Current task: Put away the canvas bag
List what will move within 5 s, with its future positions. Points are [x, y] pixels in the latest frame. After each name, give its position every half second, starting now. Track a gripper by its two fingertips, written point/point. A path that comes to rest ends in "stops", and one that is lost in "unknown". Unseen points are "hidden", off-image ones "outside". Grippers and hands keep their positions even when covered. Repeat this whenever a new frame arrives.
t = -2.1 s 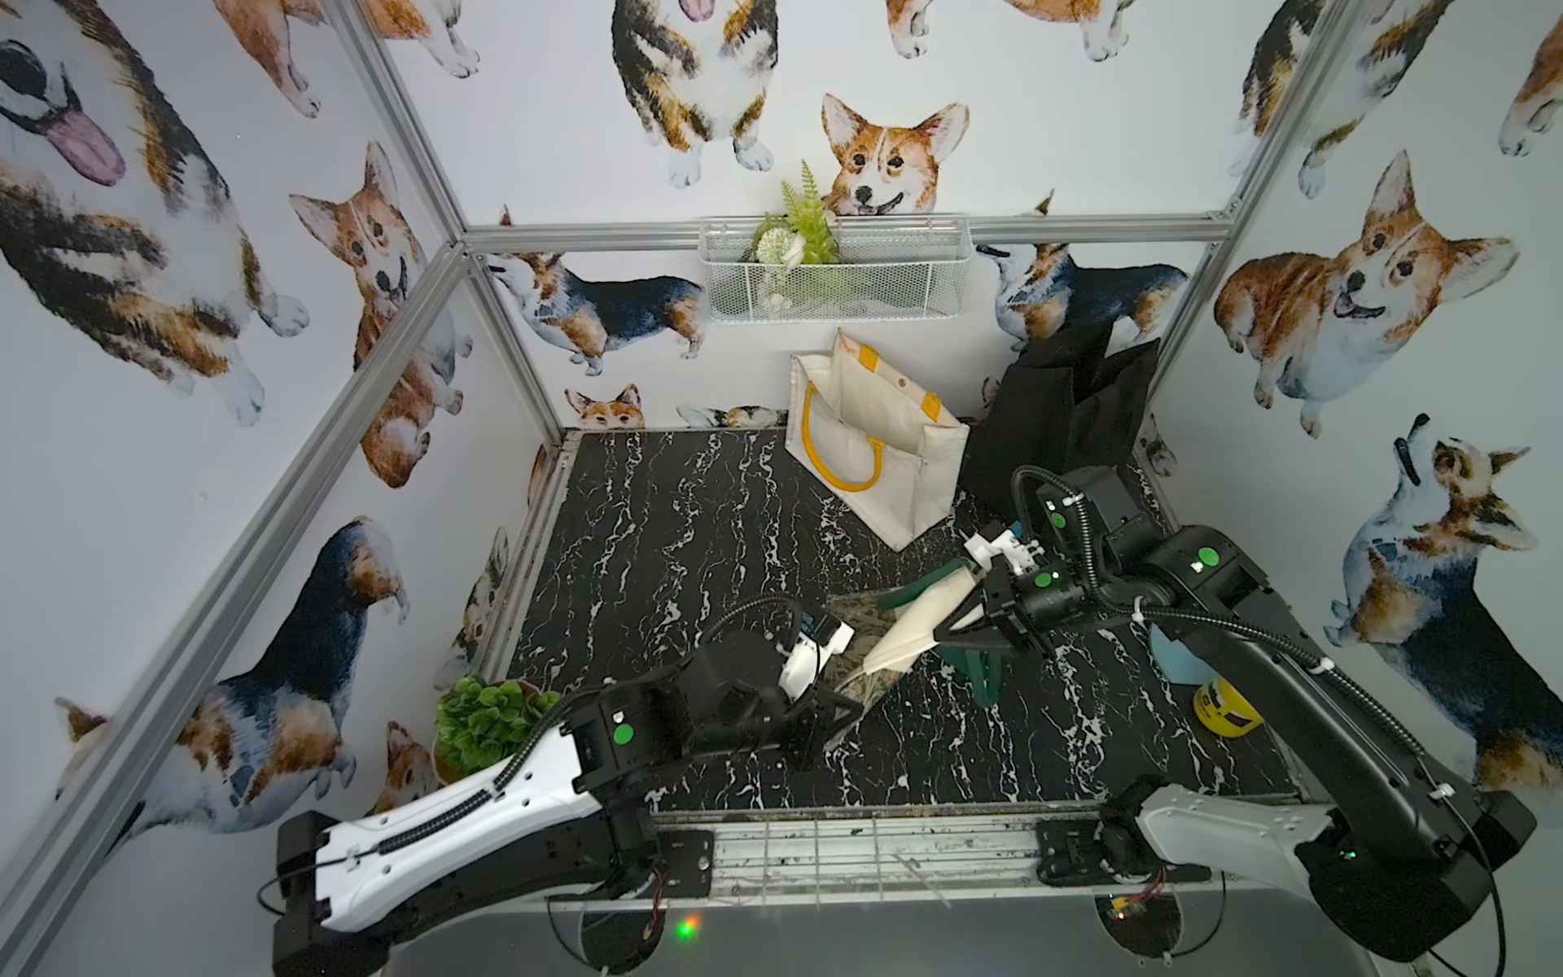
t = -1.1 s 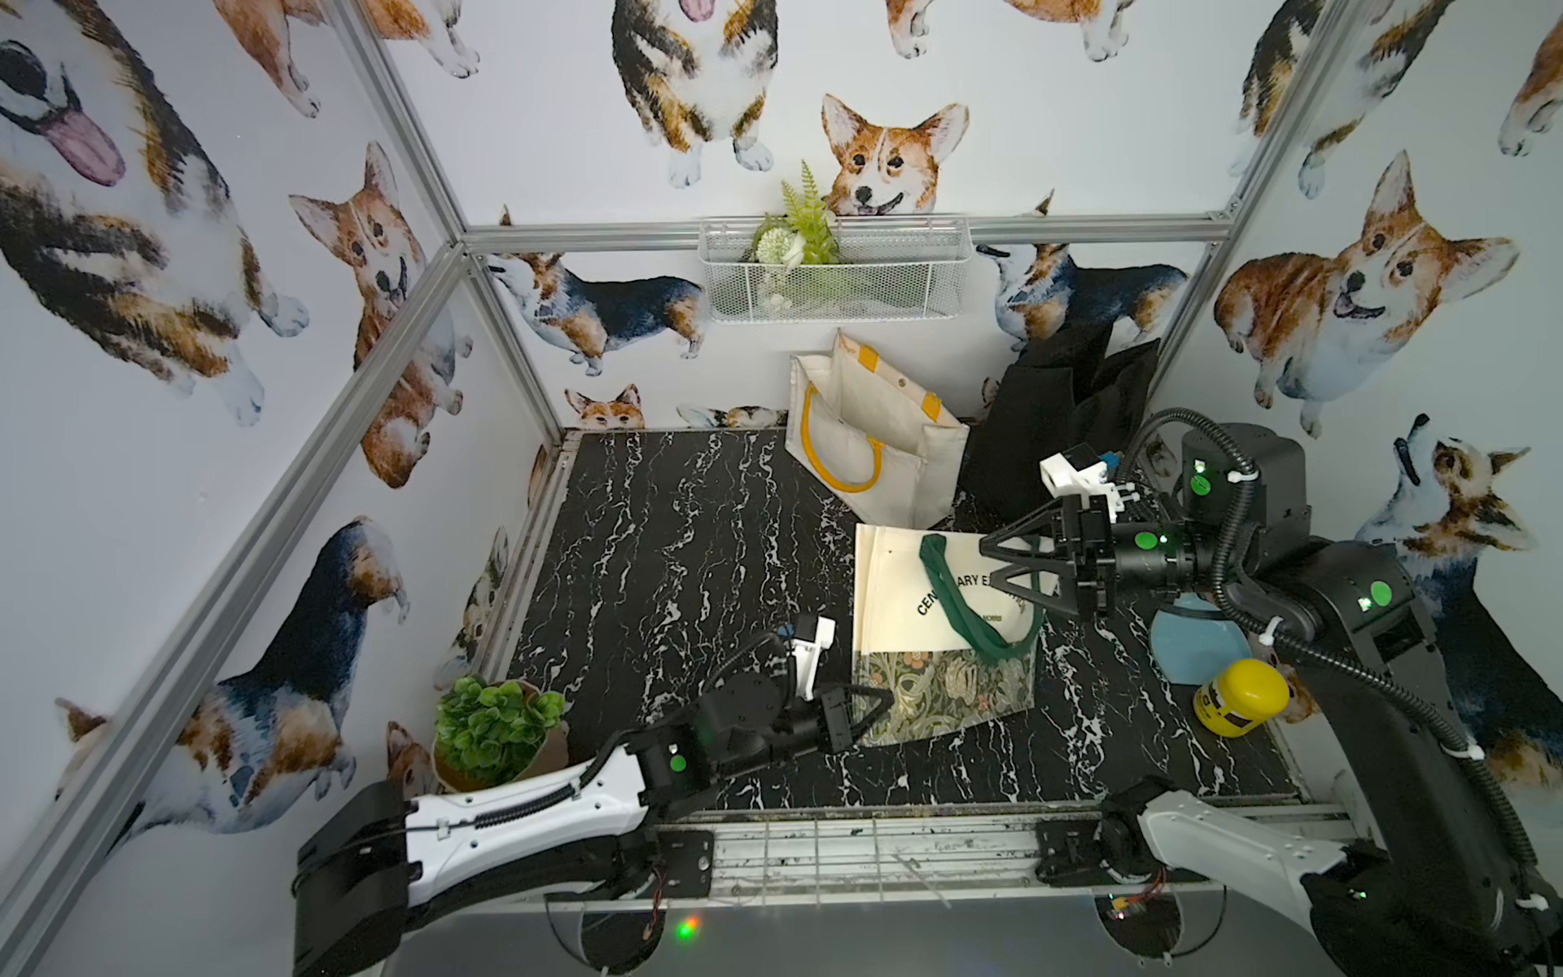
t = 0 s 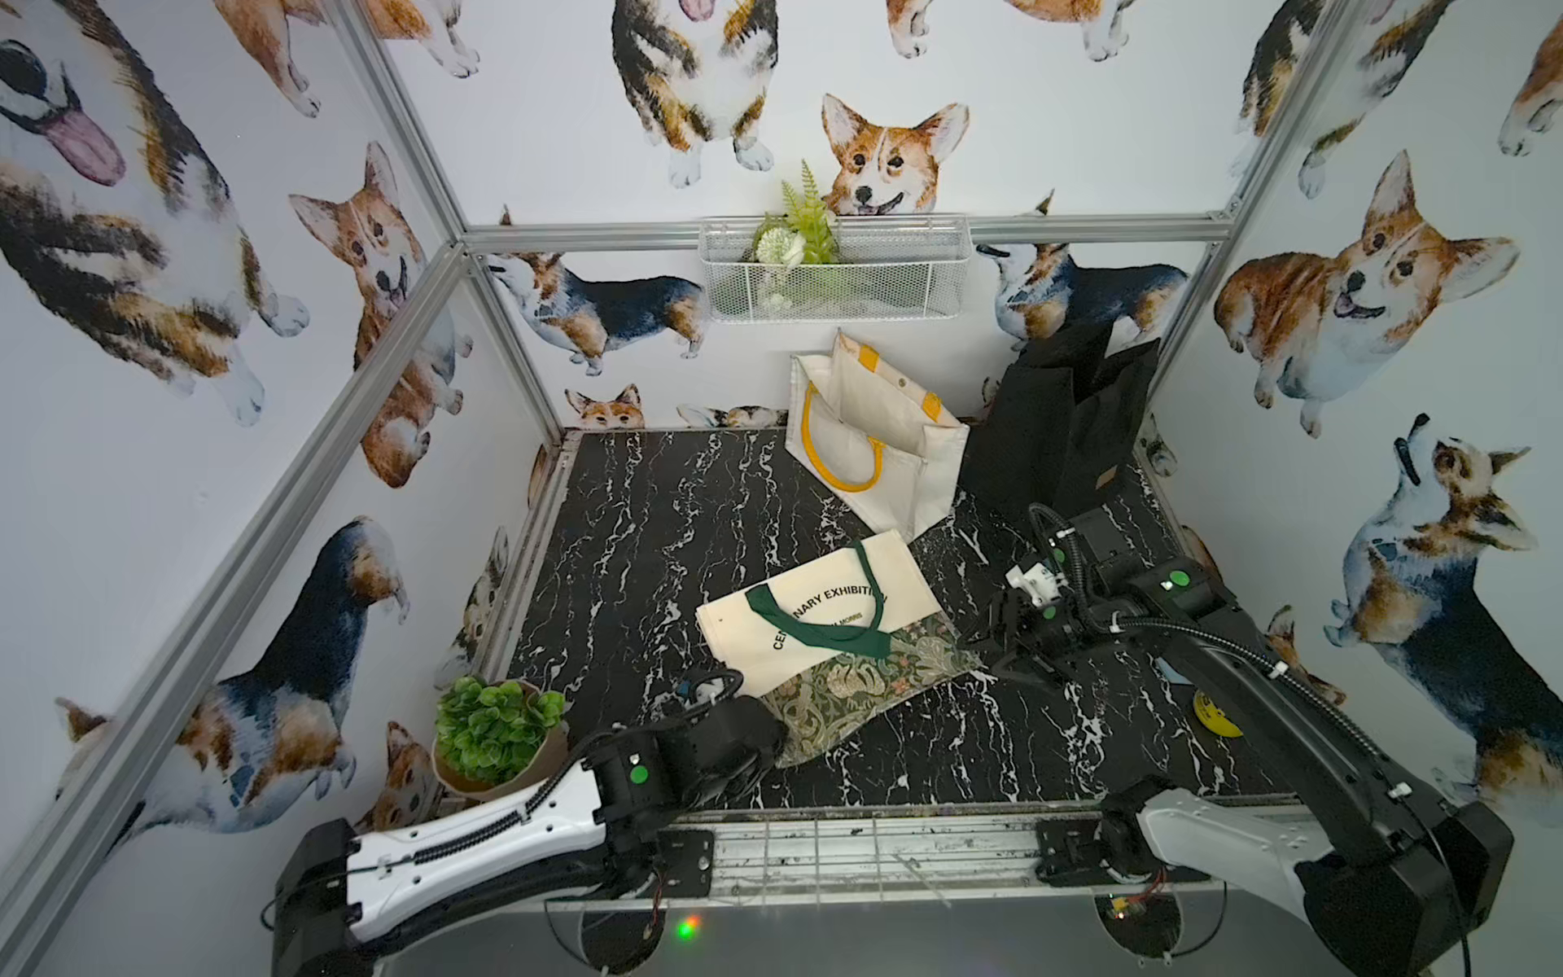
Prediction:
cream and floral canvas bag with green handles: [830, 645] [786, 651] [804, 659] [849, 663] [867, 664] [869, 664] [869, 664] [869, 664] [870, 664] [870, 663] [855, 673]
robot's left gripper: [779, 731]/[781, 729] [746, 738]/[747, 735] [763, 748]/[764, 745] [775, 763]/[807, 713] [748, 752]/[777, 714] [812, 708]/[854, 688] [810, 741]/[856, 729] [827, 755]/[872, 741] [833, 759]/[877, 744] stops
robot's right gripper: [959, 642]/[990, 668] [955, 624]/[989, 643] [929, 601]/[957, 618] [913, 632]/[940, 647] [908, 648]/[936, 665] [987, 616]/[1021, 637] [987, 662]/[1023, 684] [979, 665]/[1012, 689] [980, 623]/[1012, 645] [967, 624]/[995, 645] [953, 622]/[975, 644]

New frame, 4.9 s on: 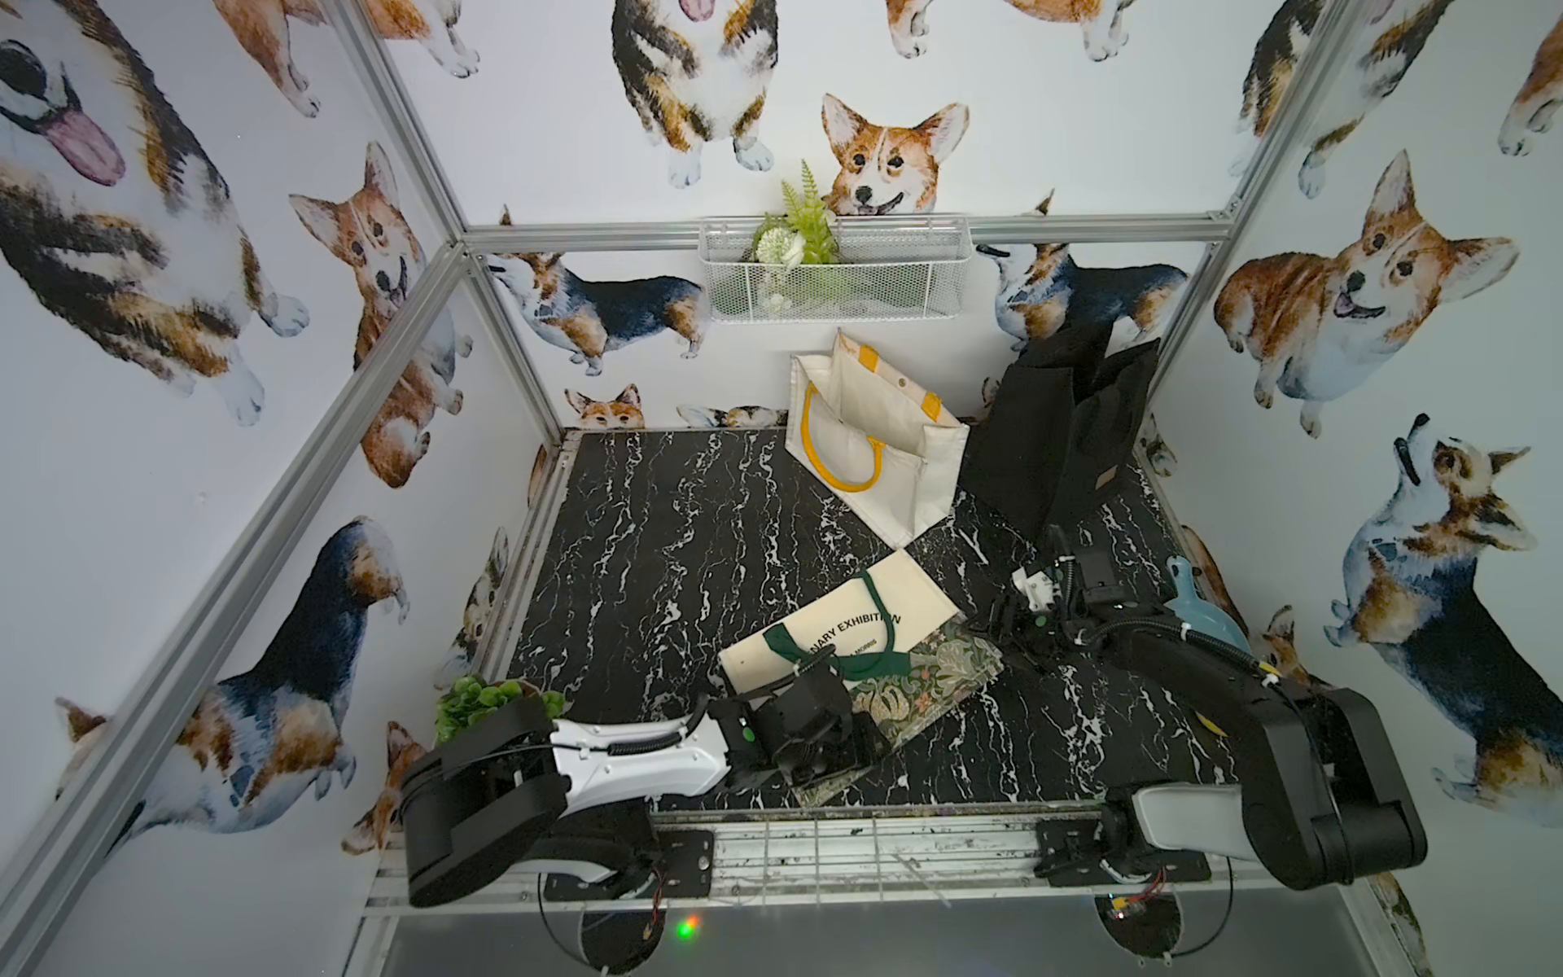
cream and floral canvas bag with green handles: [862, 669] [825, 686] [817, 686] [814, 689] [817, 693] [823, 682] [830, 667] [838, 669] [838, 669] [835, 669] [805, 620]
robot's left gripper: [842, 762]/[884, 747] [842, 763]/[882, 748] [844, 762]/[884, 746] [845, 762]/[884, 747] [845, 761]/[884, 746] [782, 729]/[820, 707] [737, 781]/[780, 748] [759, 759]/[793, 726] [764, 748]/[774, 739] [761, 741]/[761, 741] [744, 639]/[744, 639]
robot's right gripper: [961, 626]/[985, 648] [938, 637]/[953, 656] [910, 658]/[923, 681] [896, 671]/[908, 696] [920, 652]/[920, 652] [930, 645]/[932, 646] [937, 636]/[939, 637] [941, 642]/[942, 643] [938, 650]/[939, 651] [937, 650]/[938, 651] [907, 587]/[908, 588]

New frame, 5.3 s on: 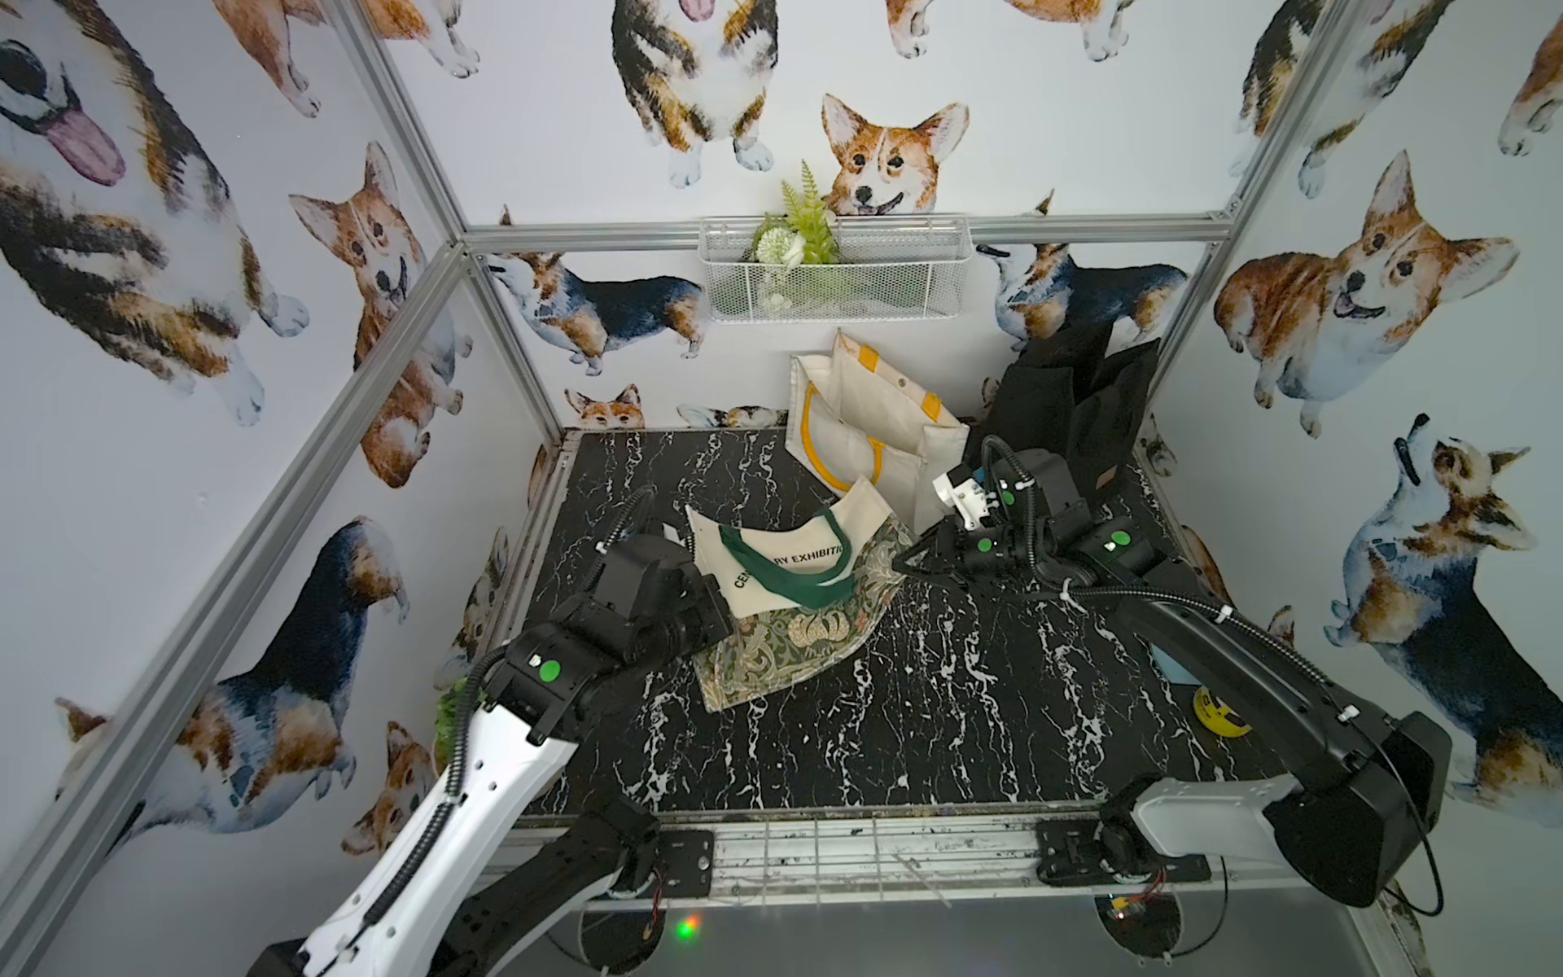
cream and floral canvas bag with green handles: [789, 594] [824, 685] [856, 695] [868, 655] [852, 656] stops
robot's left gripper: [724, 610]/[724, 609] [727, 727]/[736, 722] [729, 720]/[757, 700] [744, 709]/[769, 690] [775, 681]/[776, 681] [755, 706]/[756, 705] [753, 691]/[753, 691] [750, 690]/[751, 690] [751, 690]/[751, 690] [731, 700]/[757, 685] [717, 709]/[749, 692]
robot's right gripper: [896, 569]/[897, 570] [937, 687]/[938, 688] [966, 697]/[967, 698] [962, 683]/[965, 686] [959, 670]/[979, 689] [969, 677]/[986, 689] [917, 652]/[923, 656] [895, 668]/[895, 669] [858, 614]/[858, 614] [894, 571]/[907, 578] [948, 659]/[976, 666]

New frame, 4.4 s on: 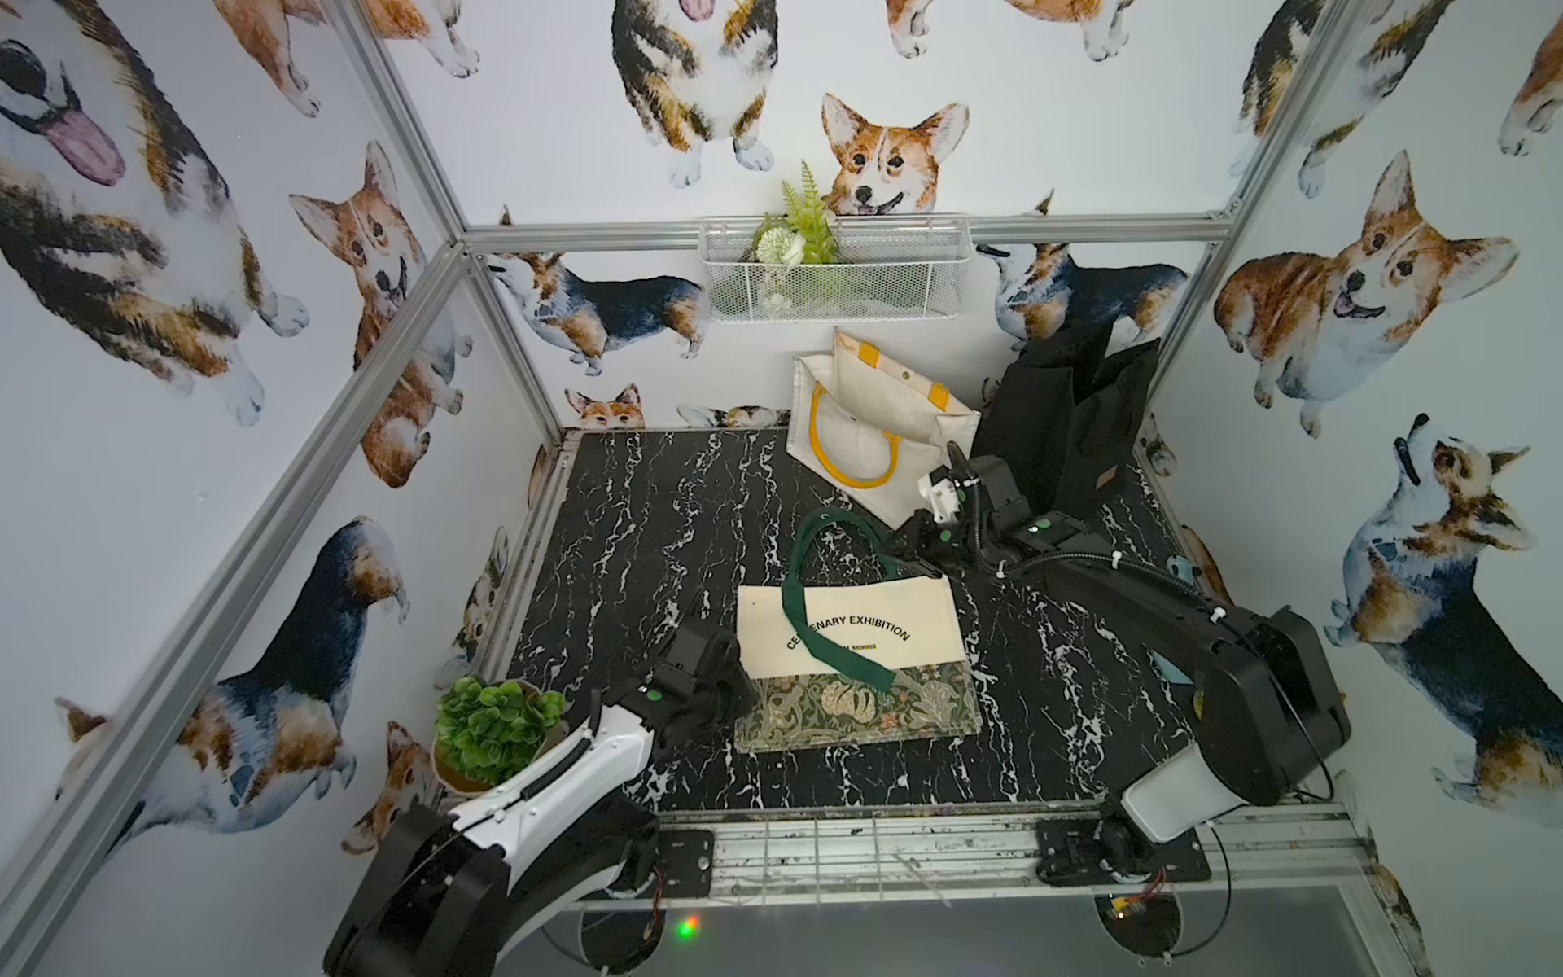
cream and floral canvas bag with green handles: [852, 657] [852, 657] [849, 658] [840, 663] [829, 673] [831, 680] stops
robot's right gripper: [882, 551]/[891, 557] [946, 653]/[974, 660] [940, 658]/[966, 664] [931, 668]/[950, 673] [910, 672]/[929, 676] [963, 668]/[990, 674] [881, 698]/[900, 702] [856, 711]/[873, 716] [846, 700]/[863, 706] [827, 677]/[838, 680] [811, 675]/[812, 675]

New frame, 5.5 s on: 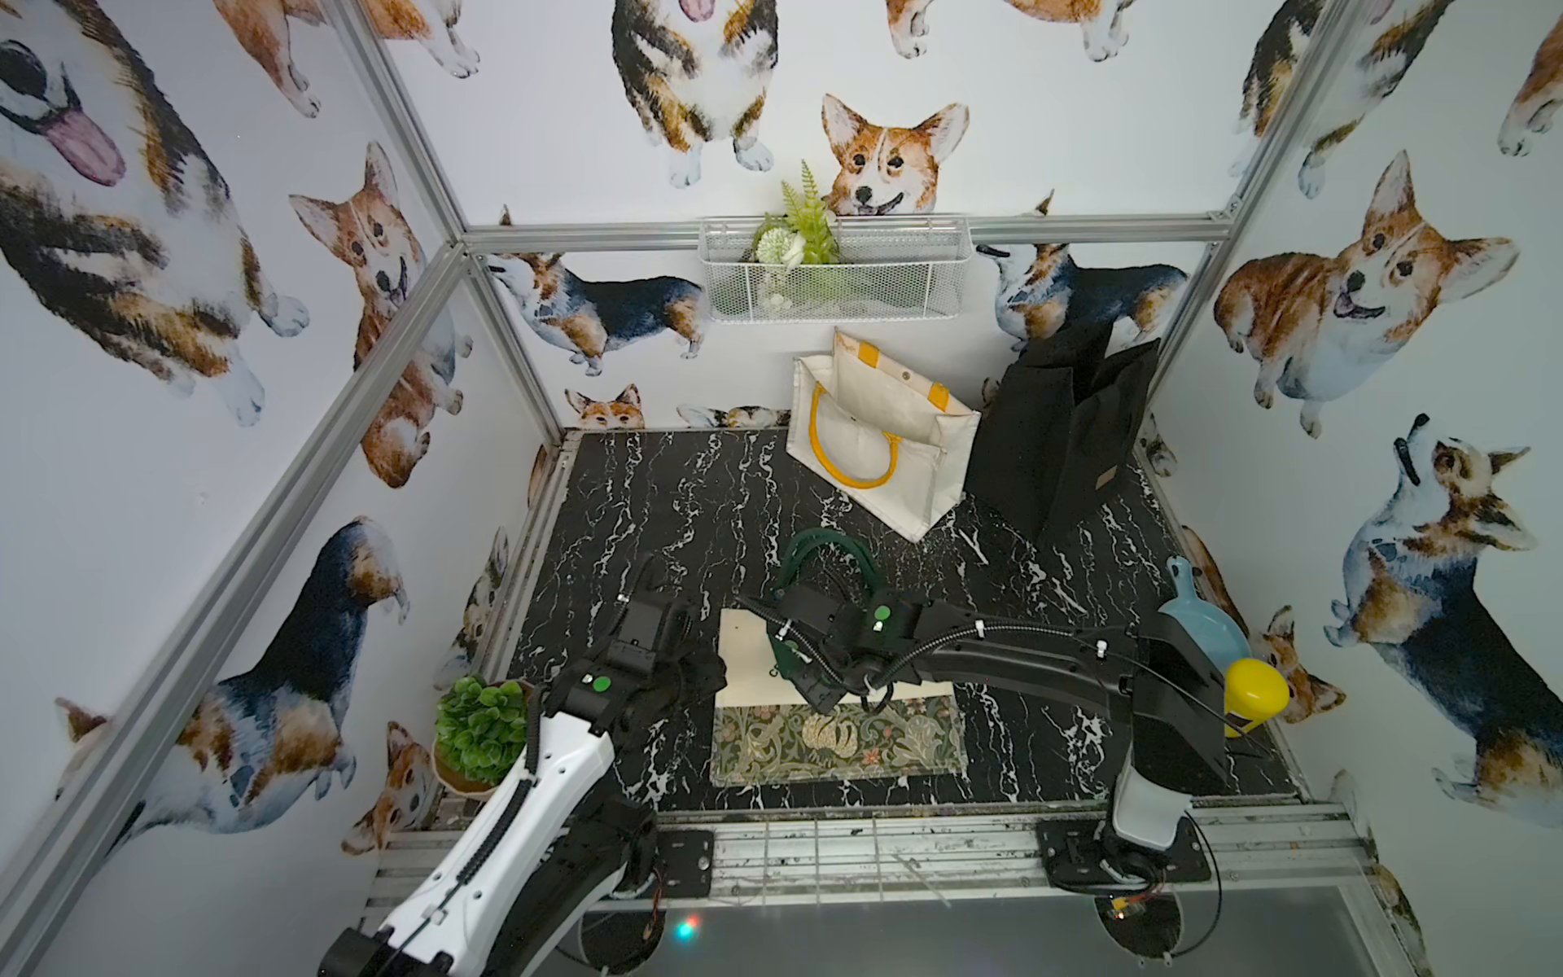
robot's left gripper: [693, 682]/[720, 667] [651, 670]/[680, 650] [656, 674]/[684, 654] [660, 679]/[688, 659] [687, 691]/[710, 669] [692, 694]/[714, 673] [693, 695]/[715, 673] [693, 694]/[715, 673] [706, 689]/[726, 670] [756, 661]/[776, 649] [781, 631]/[782, 630]
robot's right gripper: [812, 676]/[813, 675] [803, 701]/[803, 700] [789, 725]/[792, 720] [774, 740]/[792, 710] [820, 727]/[820, 727] [789, 758]/[789, 757] [785, 779]/[785, 779] [789, 785]/[789, 785] [803, 725]/[803, 725] [878, 724]/[878, 724] [871, 738]/[872, 738]

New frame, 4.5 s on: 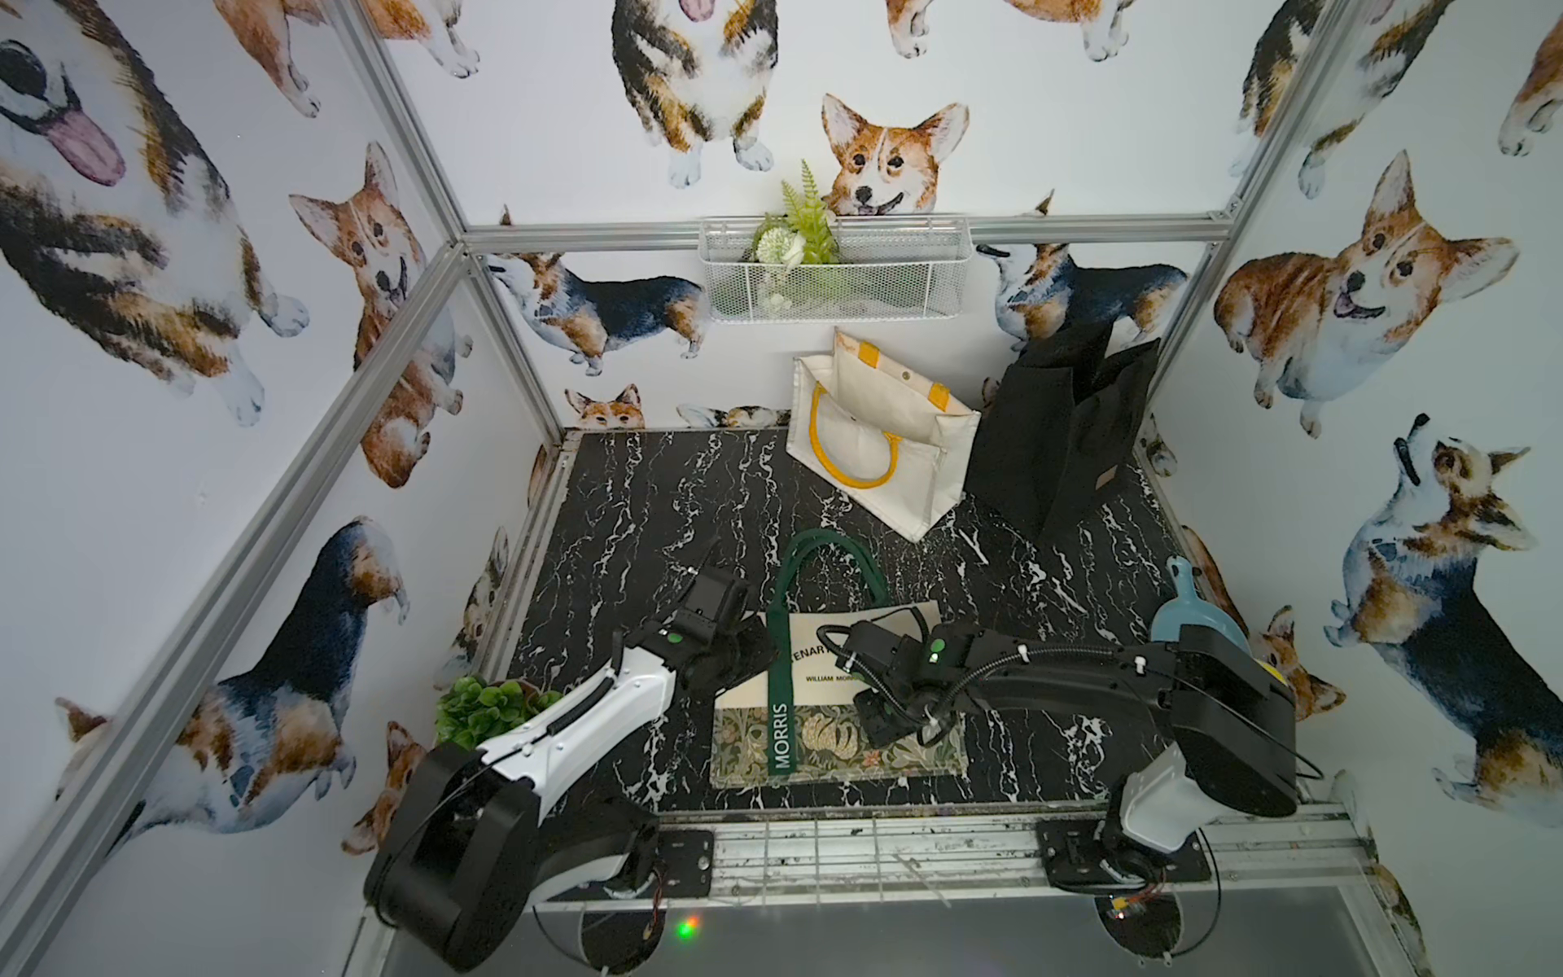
cream and floral canvas bag with green handles: [835, 691] [835, 691] [835, 691] [835, 691] [835, 691] [835, 691] [835, 691] [835, 691] [830, 696] [817, 708] [804, 716]
robot's left gripper: [756, 661]/[776, 649] [781, 631]/[782, 630] [775, 647]/[775, 647] [777, 676]/[777, 676] [774, 708]/[774, 708] [770, 718]/[770, 718] [774, 686]/[774, 686] [773, 695]/[773, 695] [786, 719]/[786, 719] [784, 748]/[784, 748] [771, 772]/[771, 772]

